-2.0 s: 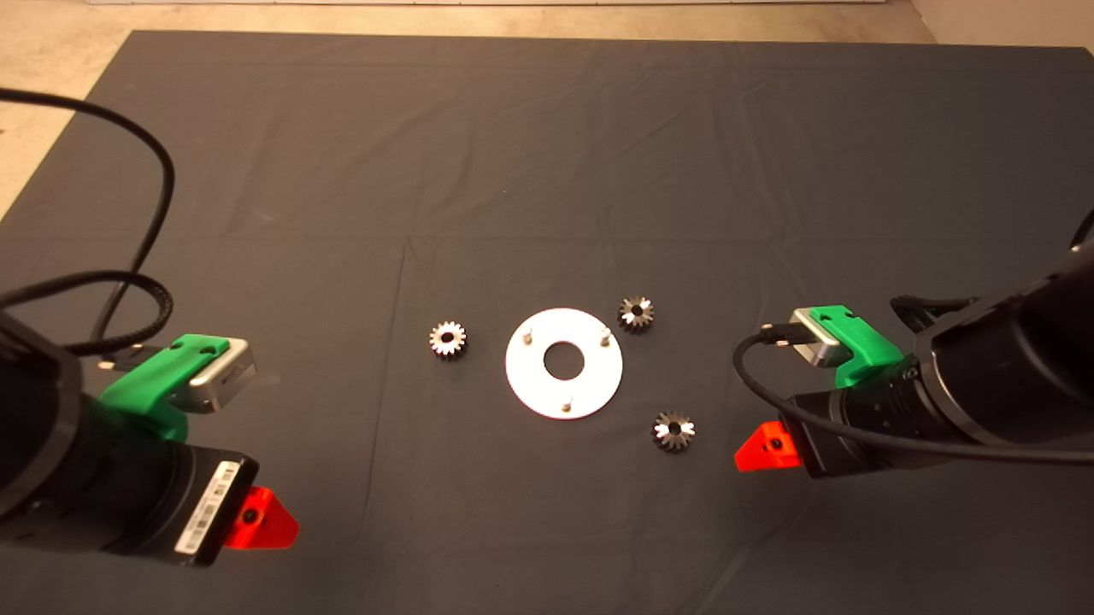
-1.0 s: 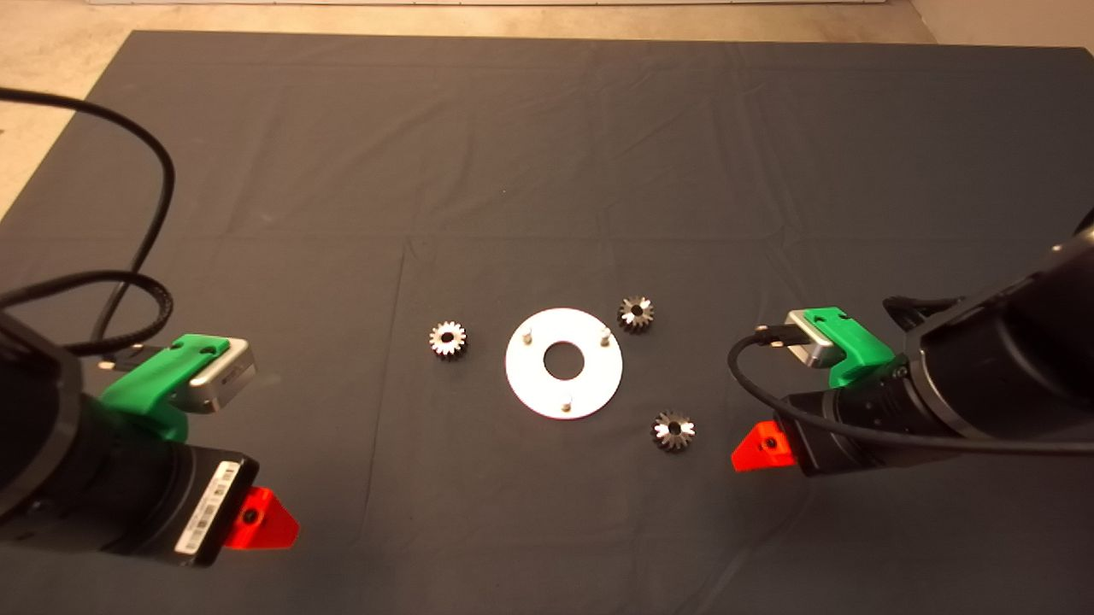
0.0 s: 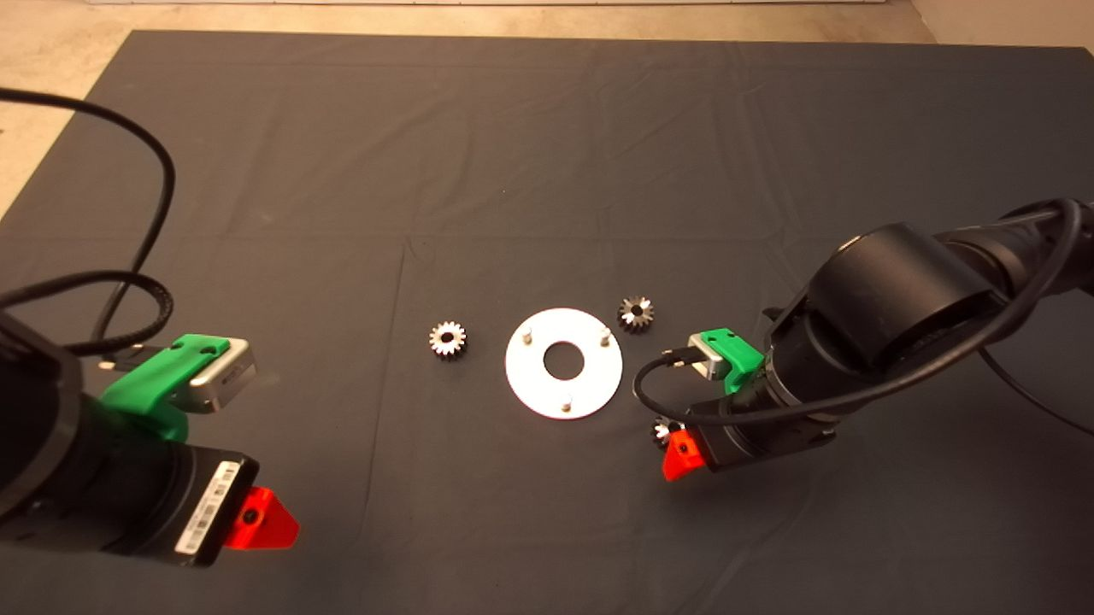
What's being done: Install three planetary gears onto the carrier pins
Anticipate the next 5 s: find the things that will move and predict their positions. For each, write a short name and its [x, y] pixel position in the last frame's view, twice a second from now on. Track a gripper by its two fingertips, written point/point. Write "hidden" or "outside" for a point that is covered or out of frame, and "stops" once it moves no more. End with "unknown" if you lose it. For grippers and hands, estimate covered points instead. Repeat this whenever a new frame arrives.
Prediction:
robot's left gripper: [160, 526]/[279, 537] [160, 526]/[279, 537] [160, 526]/[279, 537] [160, 526]/[279, 537] [160, 526]/[279, 537] [158, 528]/[277, 538] [157, 528]/[277, 537] [157, 528]/[276, 537] [135, 533]/[257, 537] stops
robot's right gripper: [674, 473]/[757, 454] [663, 463]/[740, 440] [658, 450]/[731, 426] [655, 446]/[727, 422] [652, 448]/[722, 423] [647, 445]/[713, 421] [642, 442]/[700, 420] [643, 445]/[693, 427] [647, 443]/[689, 428] [651, 440]/[686, 428] [655, 438]/[686, 427]

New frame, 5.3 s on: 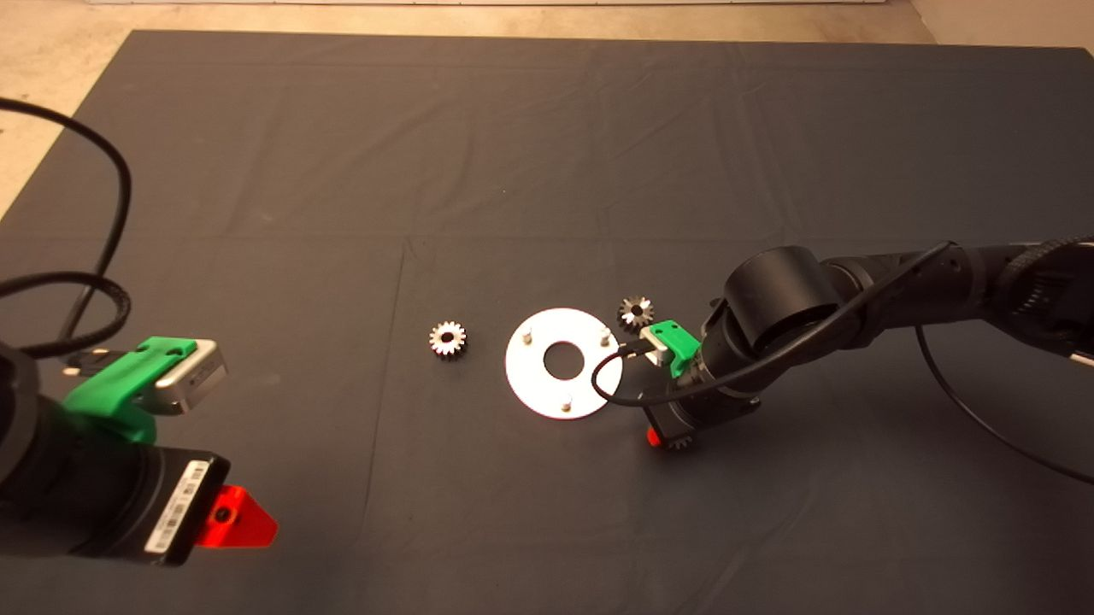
small metal gear: [675, 432] [675, 432] [675, 432] [670, 428] [653, 408] [636, 389] [613, 381] [597, 384] [585, 390] [572, 394] [568, 395]
robot's right gripper: [654, 435]/[685, 425] [654, 434]/[684, 424] [654, 436]/[682, 426] [653, 436]/[681, 426] [636, 420]/[664, 410] [623, 395]/[651, 384] [603, 386]/[632, 375] [592, 390]/[620, 379] [576, 398]/[605, 385] [556, 396]/[586, 384] [552, 397]/[581, 384]

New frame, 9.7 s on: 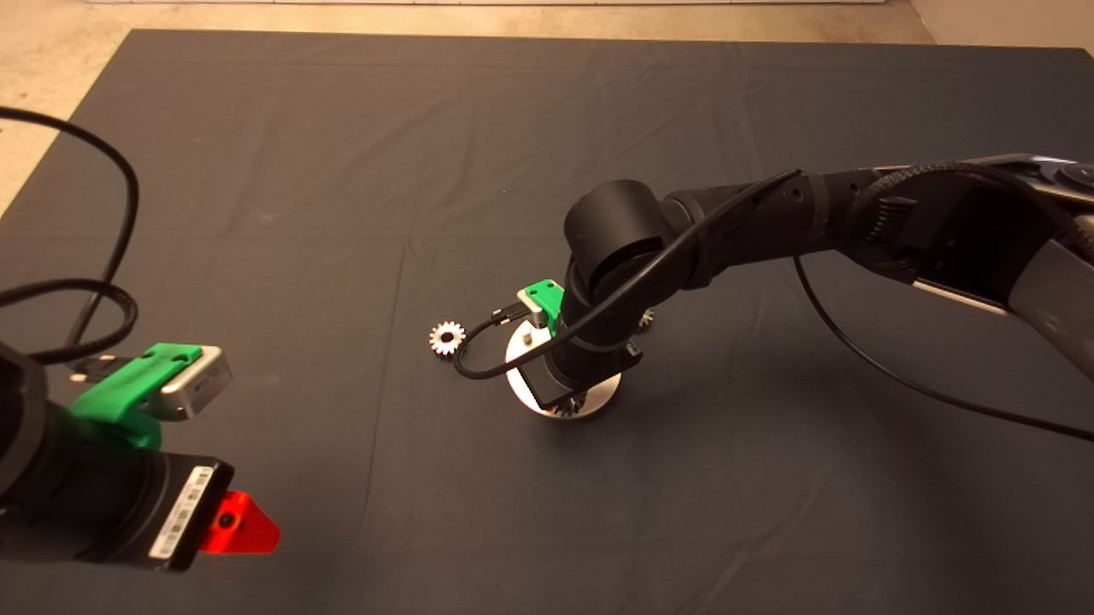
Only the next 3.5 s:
robot's left gripper: [140, 540]/[260, 545] [140, 540]/[260, 545] [140, 540]/[260, 545] [140, 539]/[260, 546] [141, 539]/[260, 546] [145, 531]/[258, 550] [211, 434]/[310, 445] [321, 444]/[410, 458]
robot's right gripper: [549, 403]/[578, 389] [550, 415]/[578, 401] [550, 415]/[578, 401] [548, 415]/[581, 400] [550, 410]/[587, 392] [580, 377]/[624, 353] [621, 367]/[675, 338] [656, 364]/[718, 335]

